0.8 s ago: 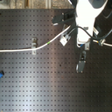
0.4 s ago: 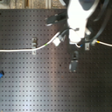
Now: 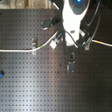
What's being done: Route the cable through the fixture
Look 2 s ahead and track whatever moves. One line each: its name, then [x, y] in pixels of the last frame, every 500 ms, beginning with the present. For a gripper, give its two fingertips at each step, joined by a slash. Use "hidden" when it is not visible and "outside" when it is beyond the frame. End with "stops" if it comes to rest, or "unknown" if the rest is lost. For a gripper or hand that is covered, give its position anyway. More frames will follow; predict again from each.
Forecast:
white cable with colored markers: [57, 33] [56, 33] [55, 36] [55, 34] [55, 33]
robot's right gripper: [67, 27]/[67, 26] [61, 28]/[61, 27] [57, 31]/[57, 29] [58, 31]/[58, 30] [59, 30]/[59, 29]

